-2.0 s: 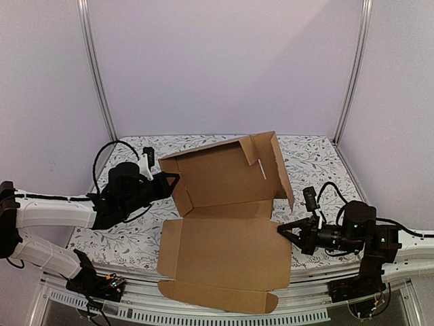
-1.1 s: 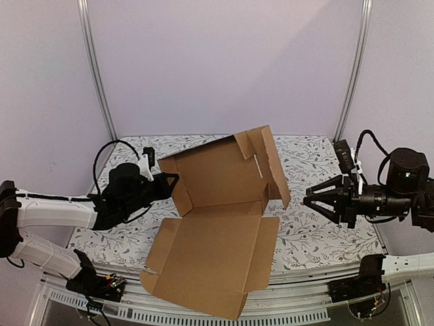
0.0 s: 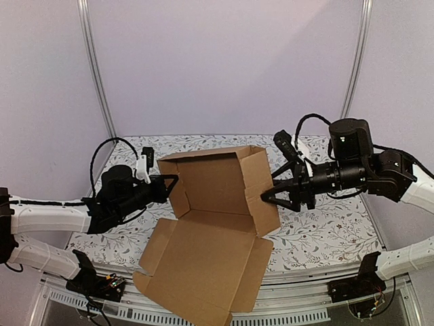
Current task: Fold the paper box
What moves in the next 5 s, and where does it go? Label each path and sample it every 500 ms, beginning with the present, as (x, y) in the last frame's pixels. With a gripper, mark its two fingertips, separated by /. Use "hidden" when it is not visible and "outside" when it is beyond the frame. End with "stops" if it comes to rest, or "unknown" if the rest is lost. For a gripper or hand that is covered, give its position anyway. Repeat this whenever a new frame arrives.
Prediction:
robot's left gripper: (176, 177)/(177, 177) (170, 178)/(170, 178) (165, 178)/(166, 178) (165, 179)/(166, 178) (166, 179)/(167, 179) (166, 180)/(167, 180) (168, 181)/(169, 181) stops
robot's right gripper: (262, 197)/(267, 181) (246, 197)/(255, 184) (238, 191)/(251, 182) (241, 182)/(250, 177) (237, 183)/(252, 176) (242, 188)/(258, 181) (241, 189)/(258, 182) (237, 186)/(257, 180) (242, 185)/(255, 182) (249, 184)/(254, 182) (248, 187)/(255, 185)

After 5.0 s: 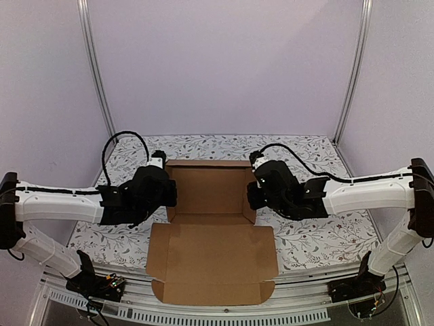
brown cardboard box: (212, 236) (213, 236) (211, 240) (212, 242) (217, 242) (220, 243) (221, 243) (222, 243) (223, 242) (226, 238) (231, 230)
robot's left gripper: (170, 183)/(171, 183) (170, 185)/(171, 185) (171, 187)/(172, 187) (174, 188)/(175, 188) (179, 187)/(180, 187) (181, 189)/(182, 189) (182, 189)/(183, 189) (182, 191)/(183, 191) (180, 192)/(184, 192) (176, 189)/(189, 189) (172, 184)/(190, 189)
robot's right gripper: (248, 188)/(254, 186) (249, 187)/(252, 187) (247, 195)/(253, 194) (246, 198)/(257, 197) (250, 195)/(264, 193) (254, 196)/(268, 194) (258, 201)/(269, 200) (266, 203)/(266, 203) (264, 201)/(264, 201) (262, 193)/(262, 193) (260, 180)/(260, 180)

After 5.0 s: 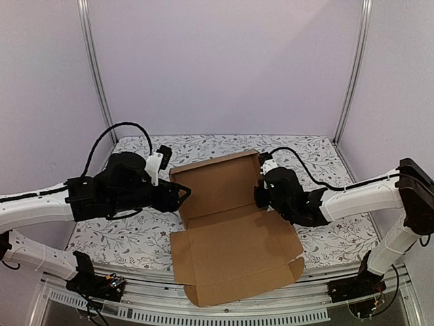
brown cardboard box: (231, 230) (231, 233) (227, 236) (227, 239) stops
robot's left gripper: (172, 186)/(190, 191) (174, 155)/(186, 158) (207, 149)/(214, 151) (232, 156)/(235, 156) (242, 168)/(243, 168) (247, 171)/(247, 171) stops
robot's right gripper: (260, 181)/(260, 181) (246, 179)/(247, 178) (236, 185)/(236, 184) (236, 188)/(236, 187) (236, 191)/(238, 190) (237, 195)/(243, 190) (238, 188)/(240, 187) (236, 187)/(243, 183) (239, 178)/(242, 176) (238, 190)/(246, 185) (240, 190)/(244, 188)

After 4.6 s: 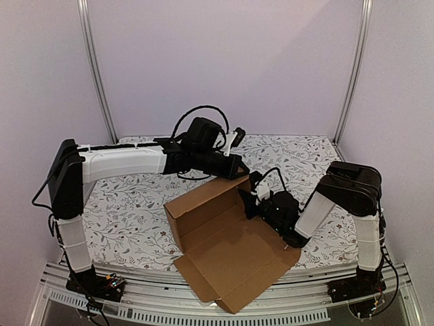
brown cardboard box: (229, 242) (229, 241) (228, 240) (227, 239) (227, 238) (227, 238) (227, 238) (226, 235) (224, 224) (223, 212) (230, 203)
robot's left gripper: (248, 172)/(248, 173) (248, 172)/(248, 172) (248, 172)/(248, 172) (248, 172)/(248, 172) (246, 172)/(247, 172) (239, 161)/(241, 162) (225, 164)/(231, 166) (205, 175)/(214, 179) (188, 173)/(201, 178) (171, 161)/(186, 165) (166, 158)/(182, 161)
robot's right gripper: (240, 190)/(244, 187) (238, 193)/(247, 188) (243, 199)/(246, 197) (241, 201)/(251, 195) (257, 194)/(270, 187) (283, 211)/(298, 203) (295, 238)/(308, 235) (290, 252)/(298, 249) (291, 250)/(291, 250) (291, 216)/(291, 216) (300, 179)/(300, 179)

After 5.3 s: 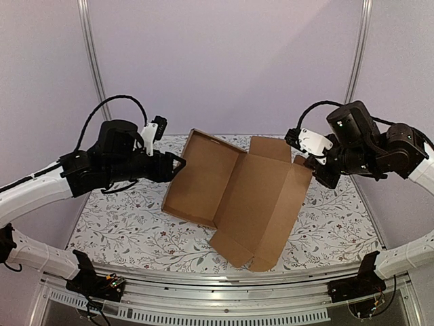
brown cardboard box: (239, 196) (239, 192) (222, 193) (212, 193) (212, 193) (207, 200) (201, 206) (201, 206) (201, 206) (202, 205) (209, 204)
robot's left gripper: (169, 159)/(184, 162) (165, 146)/(181, 149) (157, 139)/(173, 141) (156, 161)/(167, 163) (150, 167)/(157, 167) (154, 192)/(160, 193) (170, 204)/(177, 205) (150, 192)/(167, 195) (144, 192)/(168, 196) (143, 191)/(167, 196) (139, 183)/(163, 187)
robot's right gripper: (305, 164)/(305, 164) (299, 154)/(299, 153) (276, 146)/(276, 146) (261, 139)/(261, 138) (251, 140)/(249, 118) (253, 133)/(259, 101) (277, 159)/(296, 132) (260, 196)/(280, 179) (252, 189)/(261, 181) (254, 184)/(254, 184) (271, 176)/(271, 176)

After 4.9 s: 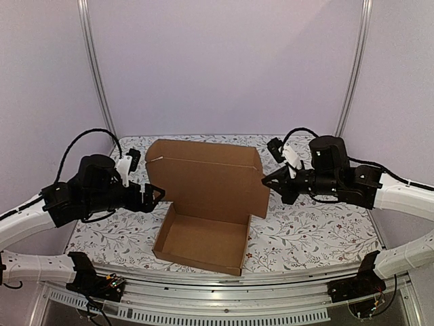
brown cardboard box: (206, 204) (215, 202) (217, 203) (216, 204) (216, 204) (216, 204) (215, 205) (214, 208) (215, 210) (217, 213) (219, 217)
robot's left gripper: (140, 187)/(164, 193) (147, 176)/(168, 179) (153, 164)/(166, 166) (161, 165)/(168, 167) (164, 167)/(168, 168) (169, 170)/(169, 170) (169, 172)/(169, 172) (169, 179)/(169, 179) (168, 187)/(168, 187) (172, 192)/(172, 192) (174, 200)/(175, 200)
robot's right gripper: (264, 180)/(264, 180) (279, 173)/(279, 173) (275, 178)/(275, 178) (274, 179)/(274, 179) (275, 179)/(275, 179) (274, 179)/(274, 179) (266, 180)/(266, 180) (262, 185)/(262, 184) (259, 188)/(259, 188) (261, 193)/(261, 193) (262, 195)/(262, 195)

